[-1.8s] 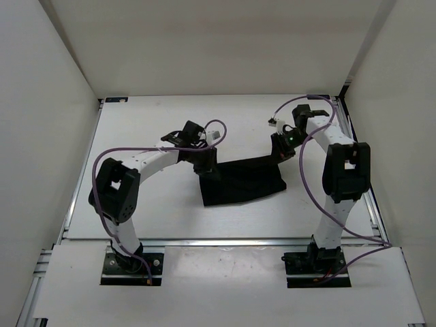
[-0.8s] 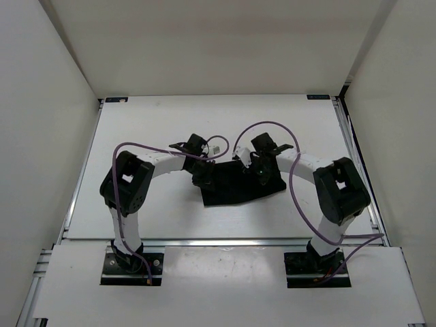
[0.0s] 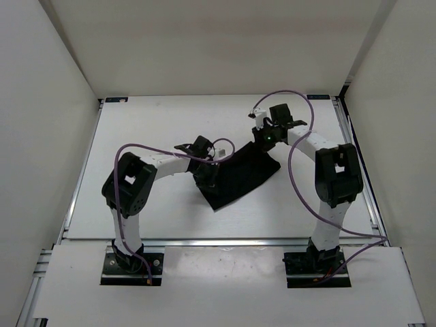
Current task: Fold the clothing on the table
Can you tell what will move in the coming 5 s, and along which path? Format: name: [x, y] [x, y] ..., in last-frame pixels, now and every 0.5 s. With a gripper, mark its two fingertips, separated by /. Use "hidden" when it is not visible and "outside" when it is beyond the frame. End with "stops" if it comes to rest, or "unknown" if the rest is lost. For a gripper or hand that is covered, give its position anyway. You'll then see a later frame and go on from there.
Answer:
black garment: [236, 176] [236, 176] [236, 176] [233, 175] [232, 175] [240, 175] [250, 176] [255, 176] [260, 176] stops
robot's left gripper: [217, 194]/[217, 194] [215, 183]/[219, 183] [217, 178]/[220, 177] [211, 180]/[214, 178] [212, 178]/[214, 177] [211, 179]/[213, 178] [207, 183]/[208, 182] [208, 153]/[219, 155] [200, 165]/[217, 166] [215, 170]/[230, 172] [222, 177]/[225, 178]
robot's right gripper: [254, 150]/[254, 150] [239, 162]/[239, 162] [242, 157]/[242, 157] [250, 149]/[250, 149] [255, 164]/[255, 164] [262, 174]/[262, 174] [286, 168]/[286, 168] [270, 144]/[275, 143] [281, 155]/[286, 153] [285, 155]/[290, 154] [288, 153]/[293, 153]

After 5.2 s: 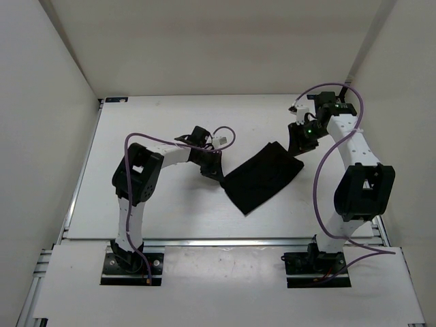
black garment: [261, 177] [247, 186] [240, 191] [236, 192] [230, 187] [224, 183] [224, 183] [232, 176] stops
robot's left gripper: [224, 182]/[224, 182] [205, 197]/[205, 197] [205, 198]/[205, 198] [202, 205]/[202, 205] [205, 208]/[205, 208] [209, 204]/[209, 204] [210, 206]/[210, 206] [226, 193]/[226, 193] stops
robot's right gripper: [288, 156]/[292, 155] [286, 173]/[286, 173] [271, 180]/[271, 180] [257, 175]/[257, 175] [229, 161]/[229, 161] [239, 156]/[248, 152] [251, 192]/[263, 199] [255, 195]/[266, 201] [257, 207]/[264, 211] stops

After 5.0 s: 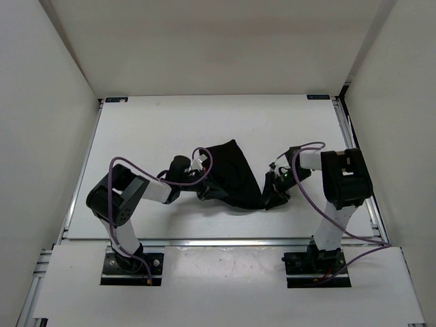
black garment: [232, 176] [231, 175] [225, 183] [216, 191] [206, 199] [204, 194] [202, 188] [200, 185] [199, 183] [198, 182] [199, 187]
robot's left gripper: [227, 195]/[227, 195] [225, 197]/[225, 197] [213, 203]/[213, 203] [196, 209]/[196, 209] [190, 202]/[190, 202] [189, 195]/[189, 195] [187, 181]/[187, 181] [185, 179]/[185, 179] [184, 179]/[184, 179] [181, 186]/[181, 186] [180, 191]/[180, 191]
robot's right gripper: [259, 204]/[265, 208] [262, 204]/[262, 204] [259, 195]/[259, 195] [257, 195]/[257, 195] [253, 185]/[256, 181] [242, 207]/[241, 184] [229, 208]/[232, 186] [218, 213]/[221, 193] [219, 196]/[219, 196] [219, 181]/[219, 181] [221, 183]/[221, 183]

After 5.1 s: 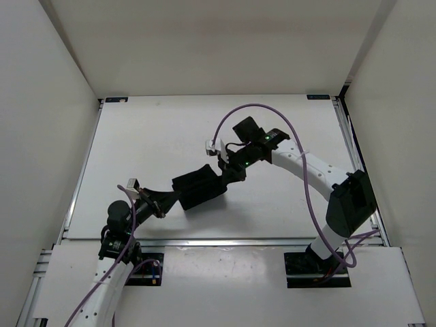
black garment: [199, 187] [195, 184] [190, 179] [185, 176] [183, 174] [180, 175] [180, 175] [183, 171] [187, 169] [189, 170] [193, 172]
robot's left gripper: [180, 192]/[180, 192] [177, 188]/[177, 188] [169, 179]/[169, 179] [163, 175]/[163, 175] [157, 172]/[157, 172] [150, 173]/[150, 173] [160, 166]/[160, 165] [165, 159]/[169, 142] [183, 164]/[191, 156] [191, 175]/[191, 174] [202, 182]/[202, 182]
robot's right gripper: [222, 183]/[222, 183] [220, 181]/[220, 181] [204, 161]/[204, 161] [198, 159]/[198, 159] [191, 155]/[191, 155] [199, 139]/[199, 141] [207, 137]/[209, 138] [215, 147]/[218, 145] [208, 145]/[208, 145] [196, 165]/[196, 165] [200, 167]/[200, 167]

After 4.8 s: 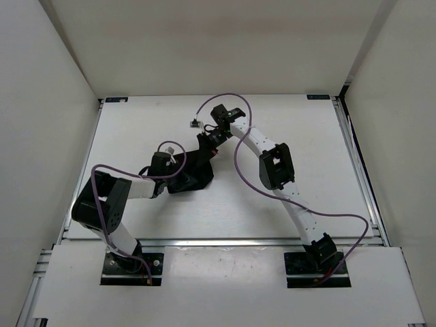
robot's left gripper: [197, 181]/[197, 181] [206, 181]/[206, 181] [208, 173]/[208, 173] [208, 171]/[208, 171] [210, 165]/[210, 165] [202, 162]/[202, 162] [203, 169]/[203, 169] [195, 152]/[195, 152] [150, 157]/[150, 157] [150, 163]/[150, 163] [151, 167]/[151, 167]
robot's right gripper: [197, 166]/[197, 166] [203, 168]/[203, 168] [213, 171]/[213, 171] [209, 172]/[209, 172] [207, 178]/[207, 178] [215, 174]/[215, 174] [225, 171]/[225, 171] [220, 157]/[220, 157] [213, 177]/[213, 177] [216, 170]/[216, 170] [198, 164]/[198, 164]

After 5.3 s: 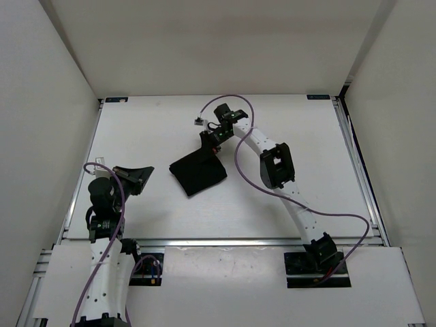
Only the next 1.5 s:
robot's left gripper: [152, 167]/[152, 167] [154, 167]/[154, 167] [152, 168]/[171, 159] [141, 169]/[162, 160]
robot's right gripper: [199, 163]/[199, 163] [212, 145]/[212, 145] [251, 125]/[260, 123] [252, 133]/[262, 130]

